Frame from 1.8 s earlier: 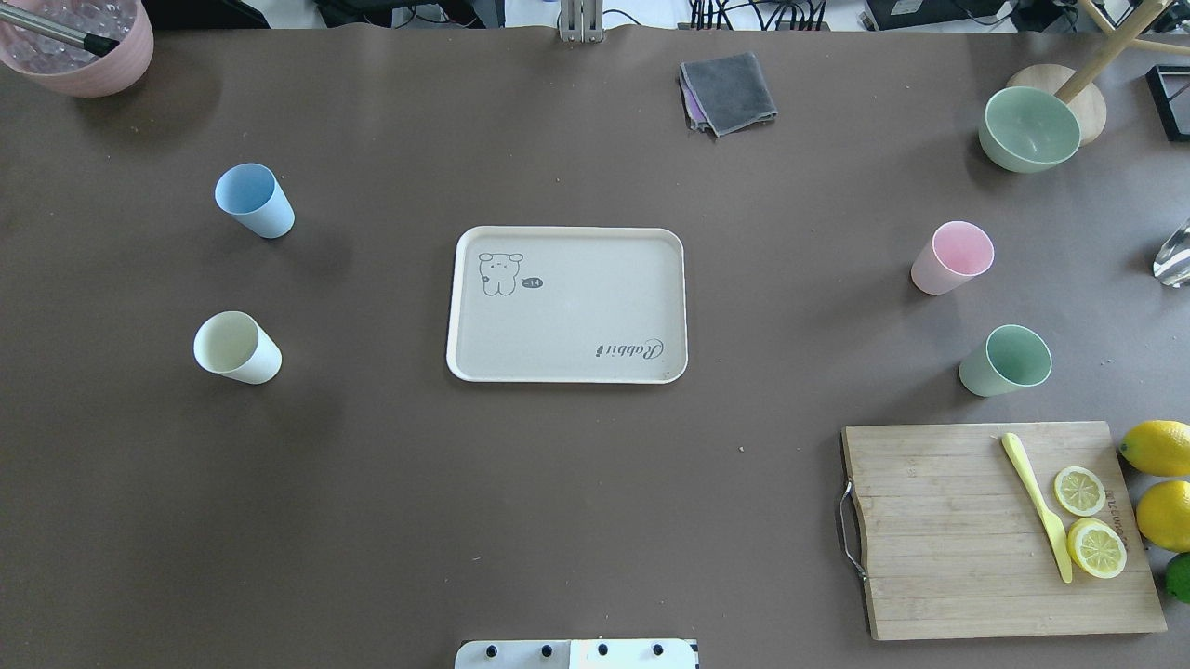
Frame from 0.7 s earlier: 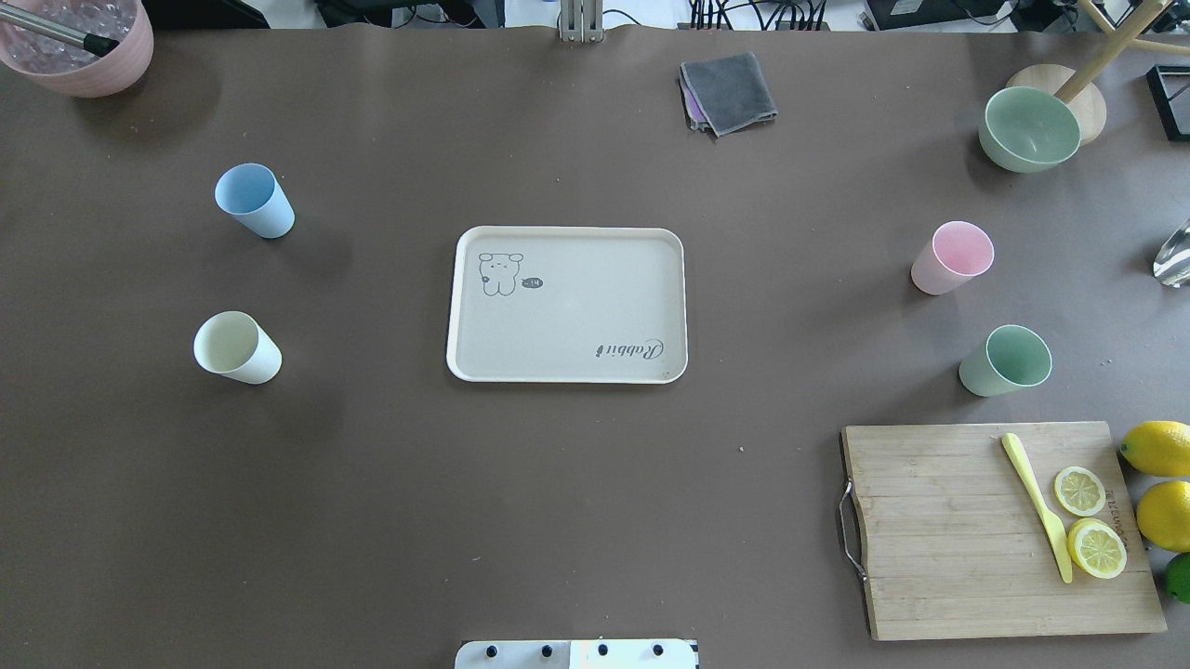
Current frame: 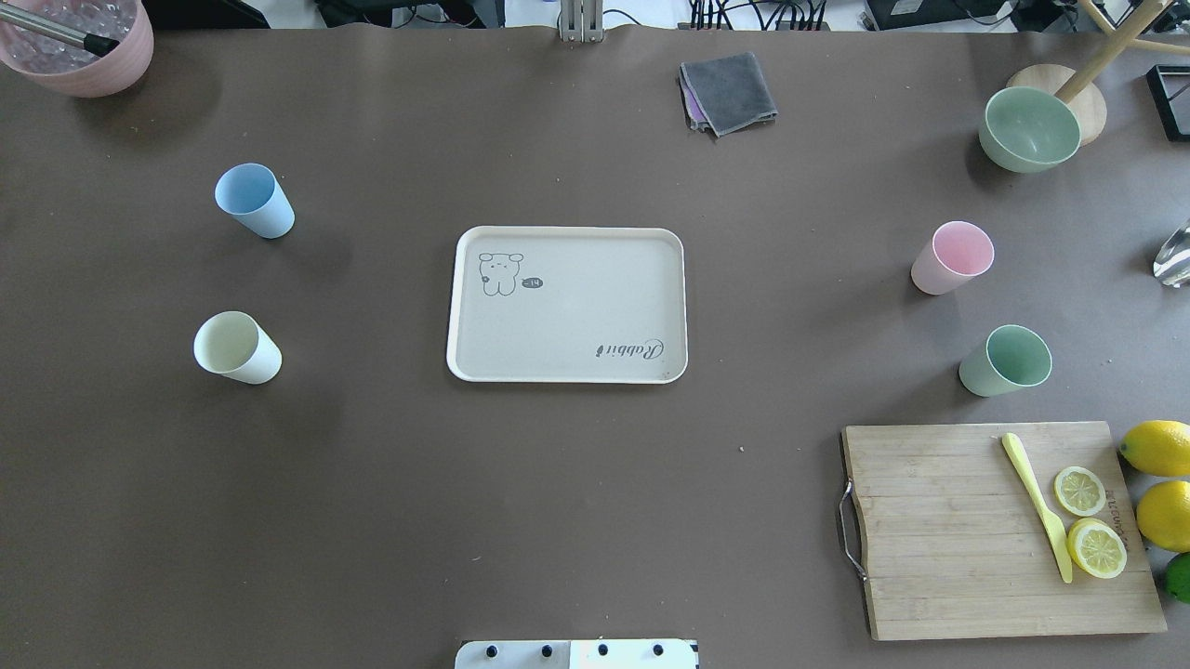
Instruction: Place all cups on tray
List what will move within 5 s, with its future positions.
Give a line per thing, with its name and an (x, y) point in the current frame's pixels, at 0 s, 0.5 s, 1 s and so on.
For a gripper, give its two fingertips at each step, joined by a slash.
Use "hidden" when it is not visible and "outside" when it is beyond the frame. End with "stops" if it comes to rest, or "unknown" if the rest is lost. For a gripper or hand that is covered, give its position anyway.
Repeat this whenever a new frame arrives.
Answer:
cream cup: (238, 347) (238, 347) (238, 347) (238, 347) (238, 347) (238, 347) (311, 337) (399, 325) (481, 316) (489, 333) (487, 334)
robot's left gripper: outside outside/(12, 190) (92, 263)/(159, 269) (142, 305)/(207, 316) (160, 324)/(218, 336) (198, 337)/(220, 342) (253, 319)/(255, 319) (395, 289)/(396, 290) (454, 309)/(456, 309) (460, 325)/(464, 326) (404, 278)/(461, 286)
robot's right gripper: outside (1150, 199)/outside (1038, 222)/(1124, 225) (1024, 226)/(1109, 228) (1024, 228)/(1109, 229) (1026, 228)/(1112, 230) (1027, 229)/(1113, 230) (1028, 230)/(1113, 231) (1027, 231)/(1112, 232) (1027, 230)/(1111, 231) (1030, 225)/(1114, 221)

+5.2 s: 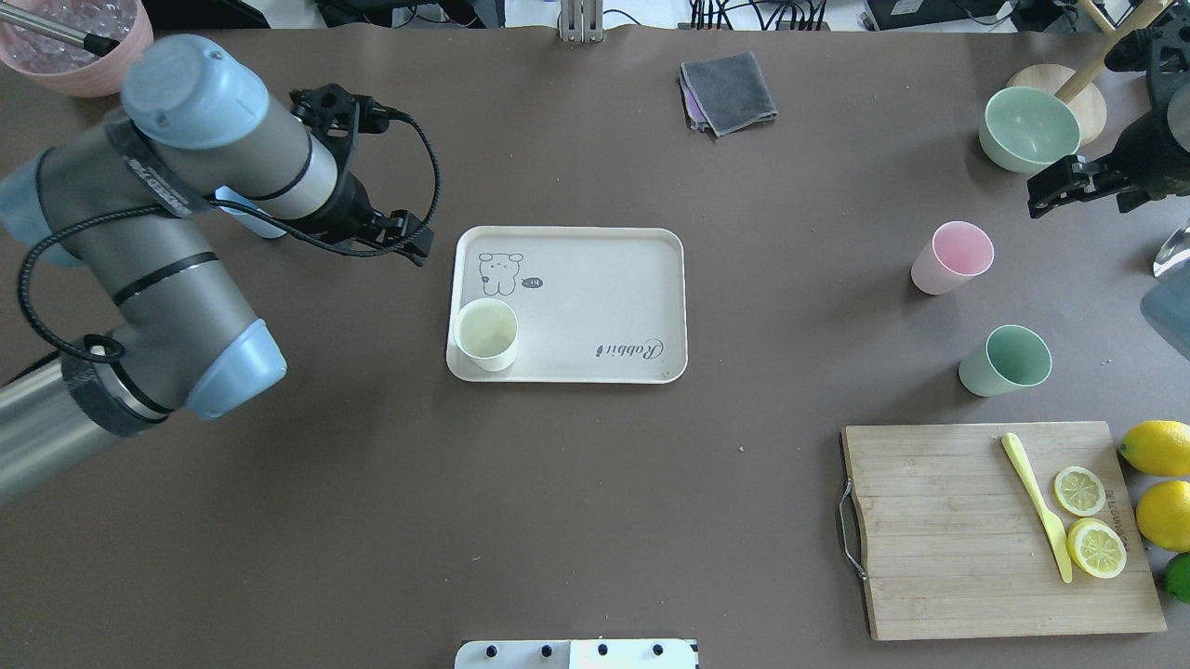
pink cup: (952, 258) (952, 258) (952, 258) (917, 239) (873, 216) (807, 211) (698, 239) (644, 255) stops
robot's left gripper: (348, 246)/(416, 257) (183, 212)/(250, 233) (156, 214)/(223, 236) (155, 214)/(222, 236) (155, 215)/(223, 237) (156, 215)/(223, 236) (157, 215)/(224, 236) (159, 218)/(226, 238) (172, 206)/(238, 226) (164, 163)/(229, 181) (164, 157)/(226, 174)
robot's right gripper: (1035, 211)/(1117, 205) (997, 213)/(1069, 205) (963, 241)/(1027, 235) (969, 259)/(994, 256) (950, 228)/(952, 228) (811, 206)/(813, 207) (686, 246)/(688, 247) (660, 249)/(674, 255) (674, 182)/(740, 204) (843, 155)/(923, 168) (964, 177)/(1048, 181)

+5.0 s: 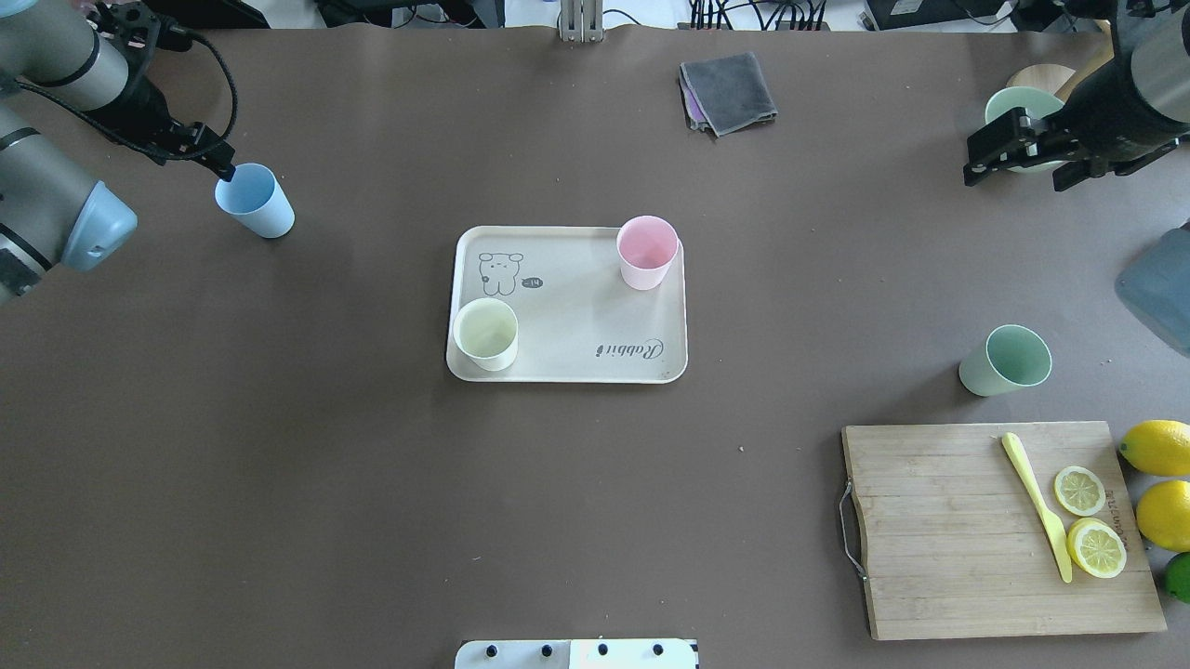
blue cup: (255, 201) (255, 201) (270, 197) (313, 186) (388, 197) (492, 238) (517, 255) stops
robot's left gripper: (165, 158)/(227, 174) (208, 186)/(265, 201) (239, 195)/(265, 203) (285, 172)/(287, 173) (376, 193)/(378, 193) (478, 238)/(481, 238) (473, 238)/(496, 239) (316, 180)/(387, 193) (209, 169)/(281, 192) stops
robot's right gripper: (970, 178)/(1053, 182) (1001, 187)/(1085, 190) (1009, 185)/(1093, 188) (1012, 186)/(1096, 189) (1017, 192)/(1102, 195) (1055, 224)/(1140, 224) (1076, 242)/(1162, 241) (1078, 292)/(1159, 295) (1036, 326)/(1106, 329) (1019, 343)/(1078, 343) (1026, 356)/(1038, 356)

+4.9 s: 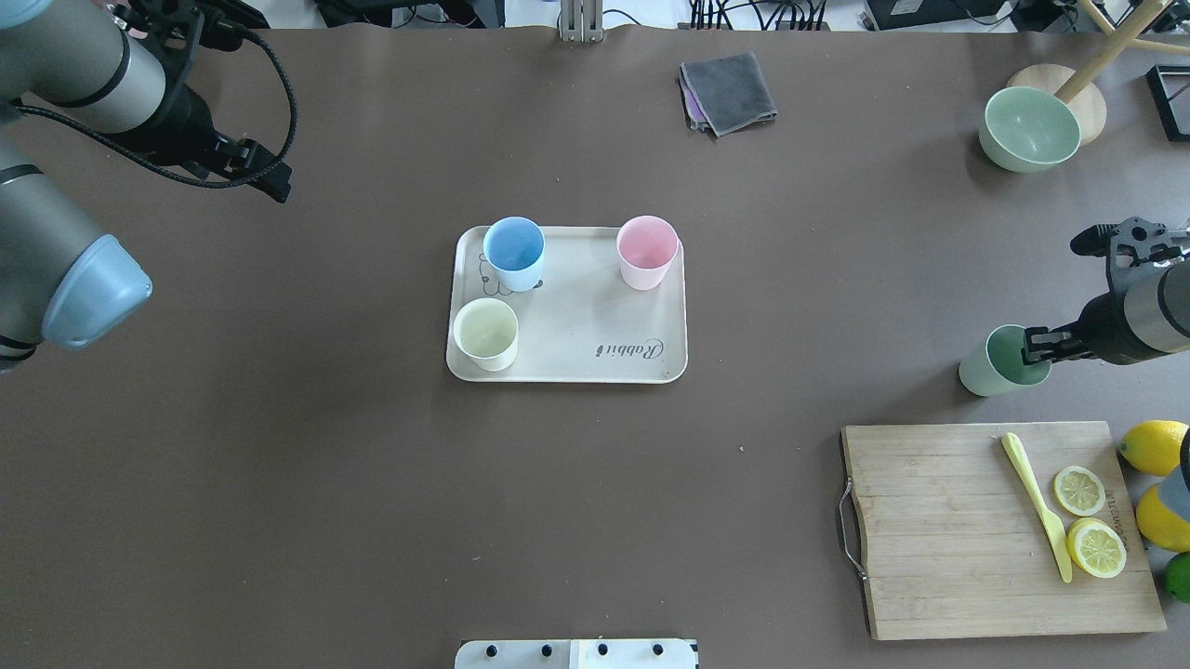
green cup: (1006, 361) (919, 320) (828, 284) (693, 303) (641, 317) stops
robot's left gripper: (209, 170)/(282, 193) (211, 172)/(283, 194) (212, 175)/(284, 198) (213, 177)/(284, 199) (213, 178)/(284, 200) (212, 176)/(284, 199) (122, 150)/(196, 178) outside outside outside outside
robot's right gripper: (1020, 355)/(1049, 354) (994, 338)/(997, 338) (849, 286)/(852, 287) (707, 309)/(710, 309) (658, 316)/(663, 317) (638, 294)/(690, 309) (782, 222)/(859, 232) (1071, 218)/(1151, 209) outside outside outside

